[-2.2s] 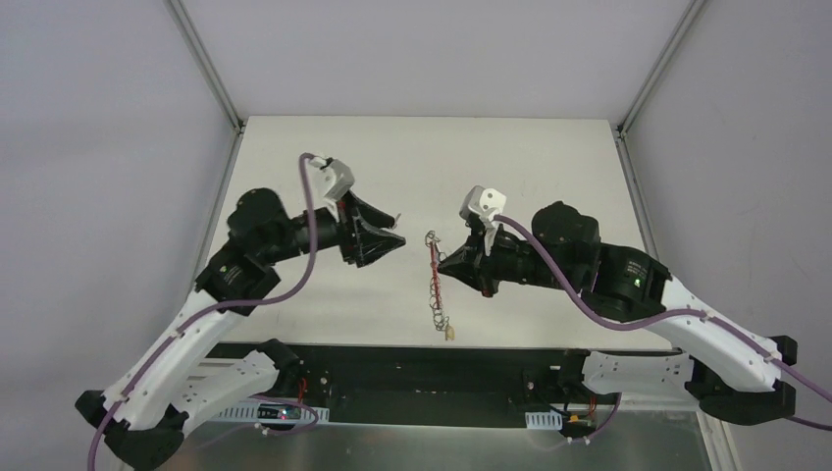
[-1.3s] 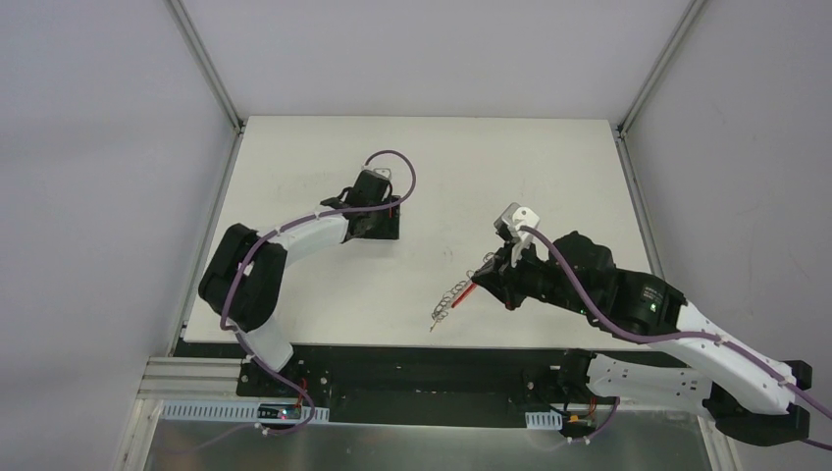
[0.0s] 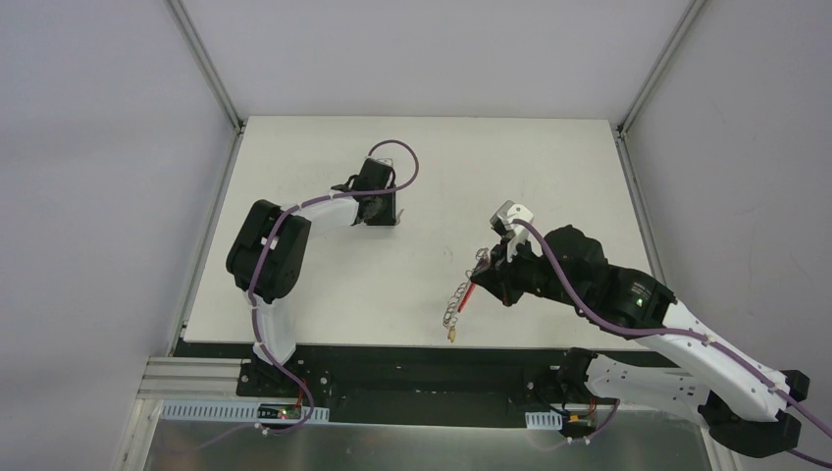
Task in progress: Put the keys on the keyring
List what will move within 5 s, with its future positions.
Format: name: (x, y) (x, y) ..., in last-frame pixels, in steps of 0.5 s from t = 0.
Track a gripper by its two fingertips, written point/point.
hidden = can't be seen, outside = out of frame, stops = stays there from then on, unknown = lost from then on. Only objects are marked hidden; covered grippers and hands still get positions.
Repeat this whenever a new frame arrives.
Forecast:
metal keyring holder with red handle: (467, 286) (465, 288) (464, 288) (464, 289) (464, 291) (457, 299) (439, 307) (423, 313) (403, 307) (394, 307) (394, 310)
black-headed key: (398, 216) (398, 216) (398, 216) (399, 215) (405, 213) (409, 212) (404, 250) (393, 282) (388, 291) (386, 296) (383, 299)
robot's left gripper: (387, 221)/(394, 221) (390, 221)/(396, 221) (392, 219)/(397, 219) (395, 219)/(396, 219) (402, 205)/(403, 205) (407, 199)/(408, 200) (401, 242)/(402, 243) (390, 272)/(390, 273) (388, 282)/(388, 283) (385, 285)/(384, 286) (382, 287)/(381, 288)
robot's right gripper: (472, 276)/(472, 276) (471, 277)/(471, 277) (471, 278)/(471, 278) (471, 278)/(471, 278) (470, 281)/(470, 280) (464, 289)/(464, 289) (447, 300)/(447, 299) (430, 306)/(430, 306) (407, 294)/(407, 294) (396, 289)/(396, 289) (395, 290)/(395, 290)

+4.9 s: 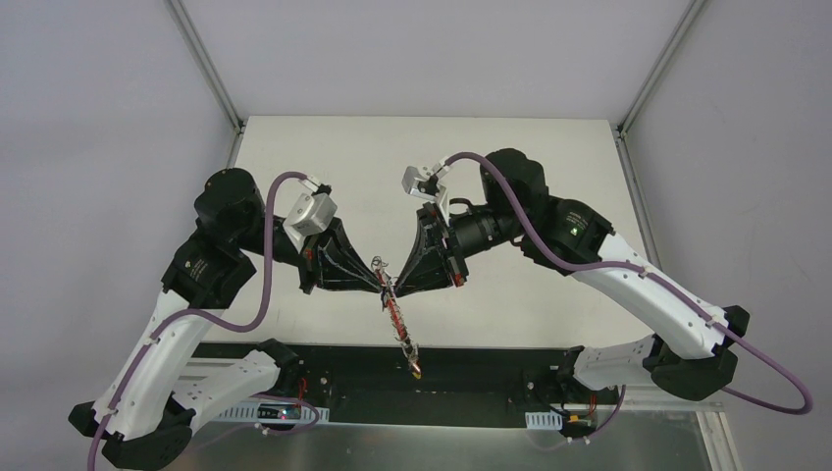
metal keyring holder with red handle: (394, 310) (392, 310) (391, 310) (389, 315) (388, 308) (387, 301) (391, 292) (391, 282) (381, 269) (379, 263) (378, 263)
black-headed key: (383, 299) (382, 300) (379, 302) (376, 303) (378, 302) (379, 297) (384, 290) (385, 275) (377, 262) (374, 255) (373, 255)
robot's left gripper: (382, 287)/(382, 288) (380, 289)/(380, 290) (378, 291)/(378, 292) (376, 293)/(376, 295) (375, 294)/(375, 296) (376, 295)/(376, 296) (381, 284)/(374, 304) (382, 258)/(379, 281) (376, 251)/(373, 277) (374, 246)/(372, 271) (374, 243)/(372, 258)
robot's right gripper: (395, 290)/(395, 290) (392, 292)/(392, 292) (391, 293)/(391, 293) (387, 295)/(387, 295) (386, 289)/(386, 289) (386, 280)/(386, 280) (391, 276)/(391, 276) (392, 269)/(392, 269) (381, 255)/(381, 255) (378, 246)/(378, 246) (378, 247)/(378, 247)

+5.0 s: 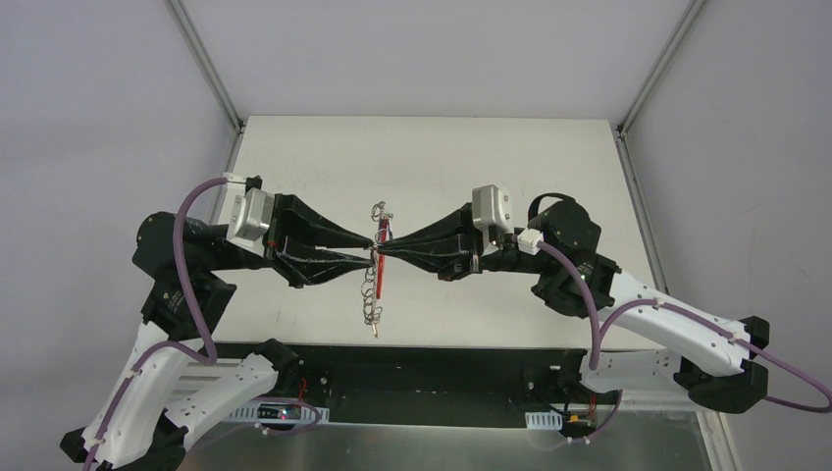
metal keyring holder with red handle: (378, 263) (378, 263) (382, 262) (392, 263) (397, 274) (395, 285) (387, 294) (384, 292) (381, 288) (377, 286) (376, 283)
black-headed key: (373, 255) (374, 256) (376, 255) (386, 258) (388, 270) (385, 281) (378, 290) (375, 290) (373, 288) stops
robot's left gripper: (374, 243)/(372, 259) (376, 241)/(375, 252) (379, 244)/(379, 246) (390, 243)/(390, 244) (391, 257)/(391, 258) (394, 262)/(394, 263) (384, 277)/(384, 278) (382, 278)/(382, 279) (380, 275)/(380, 277) stops
robot's right gripper: (378, 247)/(378, 247) (378, 248)/(378, 248) (379, 247)/(379, 247) (400, 263)/(401, 248) (424, 279)/(426, 255) (420, 279)/(421, 259) (398, 271)/(397, 255) (385, 275)/(384, 260) (377, 275)/(376, 261) (374, 276)/(374, 264) (373, 273)/(373, 267)

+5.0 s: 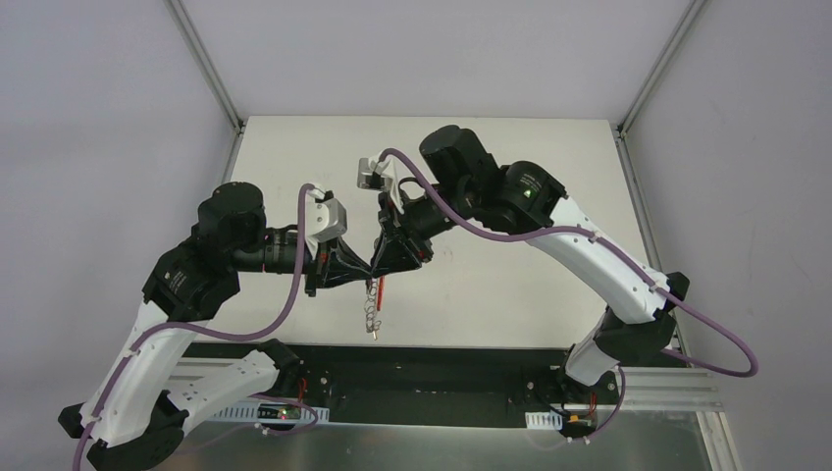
metal keyring holder with red handle: (376, 282) (374, 288) (382, 287) (395, 281) (400, 283) (402, 286) (396, 289) (391, 289) (391, 289) (391, 286) (393, 279)
black-headed key: (368, 285) (368, 286) (374, 279) (386, 270) (392, 271) (395, 273) (387, 277) (383, 278) (381, 282) (383, 278) (384, 272)
robot's left gripper: (375, 272)/(375, 273) (372, 274)/(372, 275) (364, 267)/(365, 285) (367, 247)/(369, 269) (382, 231)/(381, 256) (388, 252)/(381, 278) (383, 259)/(377, 282) (385, 258)/(380, 280) (384, 268)/(383, 270) stops
robot's right gripper: (373, 273)/(372, 267) (370, 273)/(370, 273) (379, 274)/(379, 274) (404, 252)/(404, 251) (409, 263)/(409, 263) (401, 267)/(401, 267) (396, 270)/(396, 269) (390, 271)/(390, 271) (390, 271)/(390, 271) (391, 263)/(391, 263) (389, 250)/(389, 250)

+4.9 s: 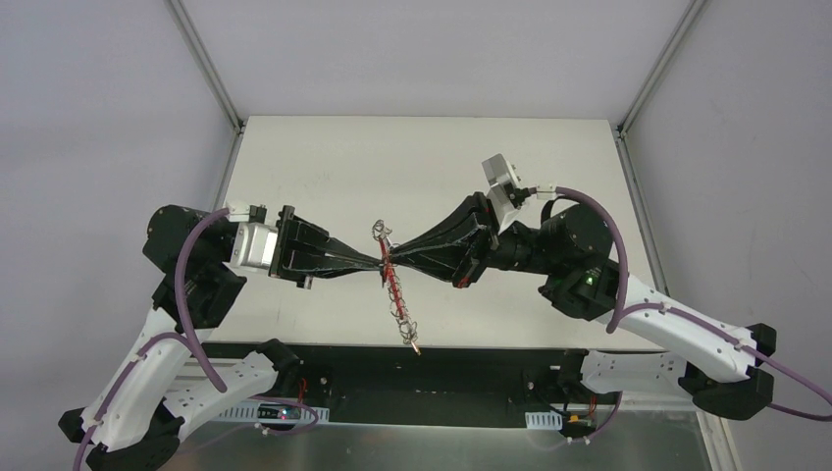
metal keyring holder with red handle: (393, 281) (393, 267) (394, 263) (403, 264) (402, 261) (402, 264) (397, 263) (393, 262) stops
black-headed key: (383, 275) (386, 258) (390, 255) (396, 257) (393, 254) (394, 255) (391, 254) (388, 253) stops
robot's left gripper: (382, 265)/(382, 267) (384, 256)/(384, 258) (388, 249)/(387, 259) (381, 238)/(381, 252) (396, 221)/(395, 234) (390, 227)/(389, 240) (385, 231)/(383, 244) stops
robot's right gripper: (390, 252)/(390, 252) (388, 240)/(388, 240) (388, 234)/(388, 233) (403, 236)/(403, 236) (399, 236)/(399, 236) (398, 238)/(398, 238) (397, 237)/(397, 236) (385, 237)/(385, 237) (385, 237)/(385, 237) (388, 235)/(388, 235) (380, 236)/(380, 236)

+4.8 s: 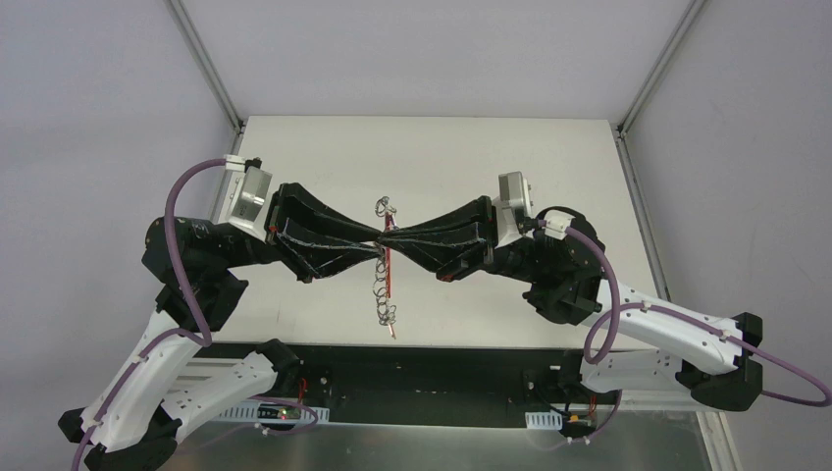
metal keyring holder with red handle: (386, 260) (387, 259) (390, 265) (393, 272) (389, 295) (387, 303) (384, 302) (380, 305) stops
black-headed key: (382, 251) (382, 249) (386, 256) (390, 265) (384, 291) (381, 300) (380, 301) (376, 302) (375, 299) (378, 296) (381, 292)
robot's left gripper: (383, 233)/(381, 247) (384, 239)/(383, 241) (388, 243)/(388, 244) (391, 253)/(391, 255) (390, 282)/(390, 283) (387, 288)/(387, 289) (386, 288)/(386, 289) (381, 290)/(381, 292) stops
robot's right gripper: (381, 236)/(381, 236) (380, 236)/(380, 235) (399, 245)/(400, 235) (413, 266)/(416, 243) (414, 295)/(414, 276) (398, 288)/(397, 271) (390, 292)/(389, 276) (384, 293)/(383, 276) (380, 294)/(378, 279) (379, 289)/(378, 282) (376, 285)/(376, 285)

